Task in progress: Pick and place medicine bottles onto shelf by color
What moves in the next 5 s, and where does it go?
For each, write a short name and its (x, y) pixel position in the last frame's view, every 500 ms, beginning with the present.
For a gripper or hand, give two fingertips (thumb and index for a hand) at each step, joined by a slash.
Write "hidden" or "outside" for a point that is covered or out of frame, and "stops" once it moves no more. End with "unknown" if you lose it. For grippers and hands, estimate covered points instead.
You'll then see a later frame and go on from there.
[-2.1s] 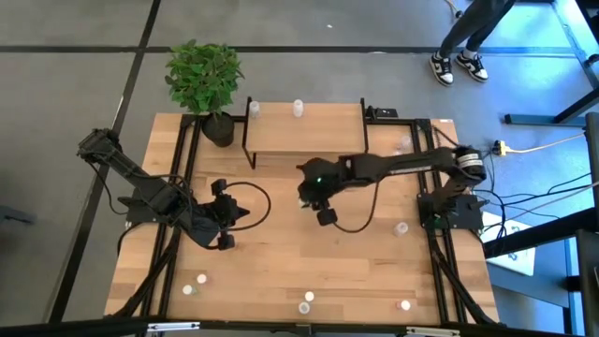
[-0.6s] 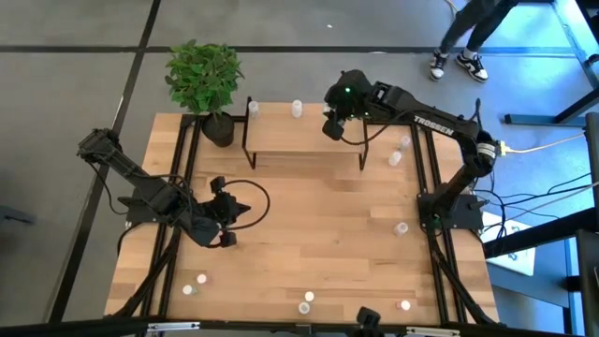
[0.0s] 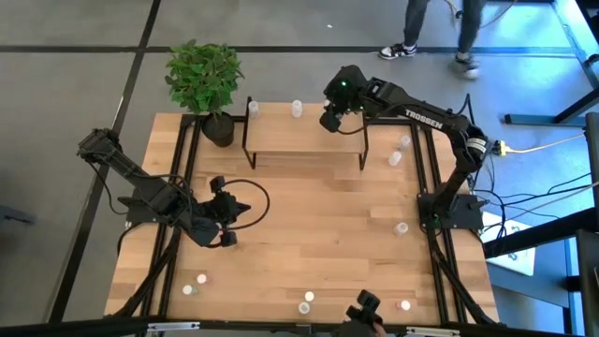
human hand: (377, 333)/(375, 323) (378, 333)/(376, 324) (375, 333)/(373, 323) (374, 331)/(371, 321) (373, 329)/(370, 319) (374, 328)/(371, 318) (376, 327)/(373, 316) (377, 325)/(374, 313) (378, 324)/(376, 310) (378, 324)/(375, 310) (375, 326)/(373, 313)
robot's left gripper: (251, 208)/(251, 208) (251, 194)/(251, 194) stops

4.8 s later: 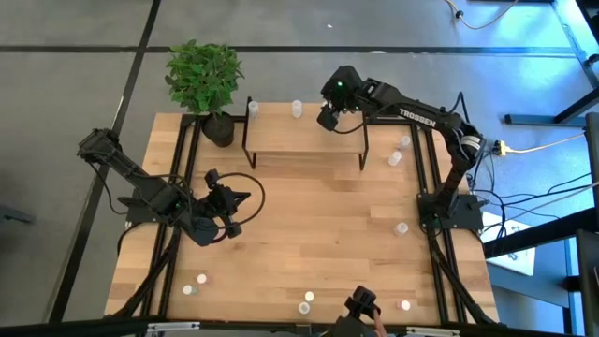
robot's left gripper: (251, 195)/(251, 195) (251, 195)/(251, 195) (251, 195)/(251, 195) (250, 208)/(250, 208) (229, 226)/(229, 226) (222, 231)/(222, 231) (222, 231)/(222, 231) (223, 231)/(223, 231) (229, 225)/(229, 225) (225, 221)/(225, 221) (220, 223)/(224, 228)
robot's right gripper: (322, 108)/(330, 97) (317, 105)/(324, 93) (324, 135)/(325, 120) (323, 162)/(321, 147) (318, 177)/(314, 161) (318, 191)/(309, 176) (318, 196)/(308, 182) stops

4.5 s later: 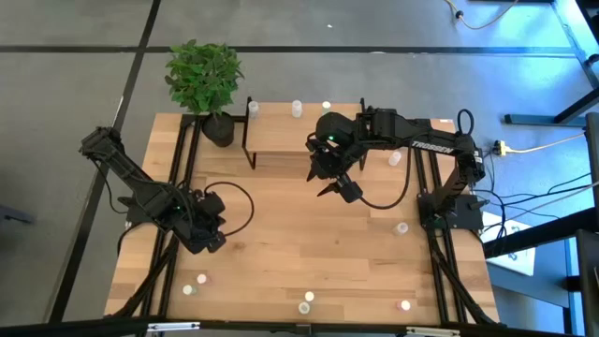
robot's left gripper: (225, 221)/(225, 221) (220, 223)/(224, 228) (212, 224)/(224, 236) (208, 231)/(223, 243) (204, 244)/(222, 253) (209, 246)/(227, 253) (210, 236)/(227, 244) stops

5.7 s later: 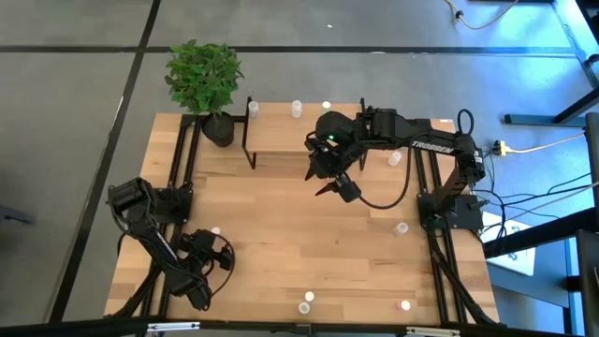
pink medicine bottle with white cap: (218, 233) (218, 233) (218, 233) (218, 233) (219, 233) (219, 233) (220, 234) (222, 235) (231, 238) (241, 227) (260, 222)
robot's left gripper: (211, 234)/(229, 242) (212, 231)/(229, 238) (212, 229)/(230, 237) (214, 230)/(230, 238) (216, 231)/(229, 237) (216, 230)/(226, 235) (219, 231)/(224, 233) (222, 232)/(226, 234) (230, 233)/(234, 236) (240, 223)/(244, 227) (261, 219)/(265, 223)

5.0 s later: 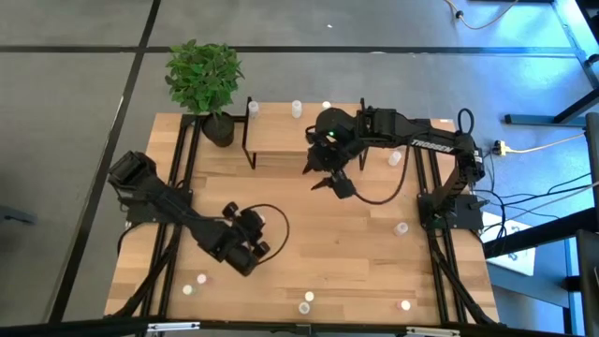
pink medicine bottle with white cap: (260, 222) (272, 213) (284, 205) (292, 204) (297, 208) stops
robot's left gripper: (261, 219)/(265, 223) (278, 209)/(281, 213) (289, 200)/(291, 205) (294, 202)/(296, 207) (298, 208)/(300, 212) (299, 208)/(300, 212) (299, 208)/(300, 212) (299, 209)/(300, 213) (298, 207)/(301, 214) (295, 203)/(302, 216) (294, 205)/(301, 219)
robot's right gripper: (312, 188)/(305, 172) (321, 165)/(319, 149) (334, 189)/(328, 173) (335, 192)/(330, 176) (335, 194)/(330, 178) (338, 200)/(330, 185) stops

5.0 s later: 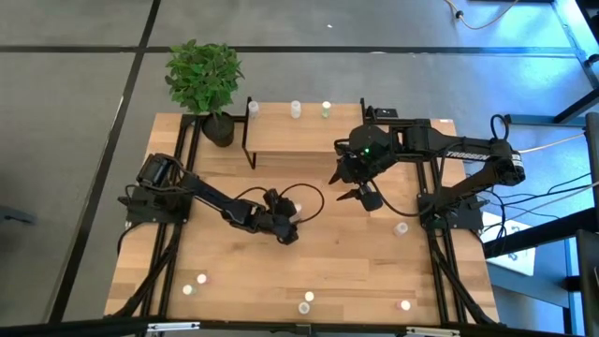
robot's left gripper: (294, 205)/(301, 219) (280, 207)/(287, 221) (269, 203)/(277, 219) (258, 196)/(266, 212) (251, 192)/(260, 208) (251, 191)/(260, 207) (251, 191)/(260, 207) (251, 191)/(260, 207) (251, 192)/(260, 207) (251, 194)/(259, 210) (250, 204)/(257, 221)
robot's right gripper: (337, 200)/(330, 185) (336, 200)/(329, 185) (336, 200)/(329, 184) (332, 198)/(325, 183) (326, 188)/(323, 172) (323, 183)/(319, 168) (323, 184)/(319, 166) (318, 197)/(312, 179) (310, 211)/(303, 195) (303, 216)/(296, 201) (301, 216)/(294, 201)

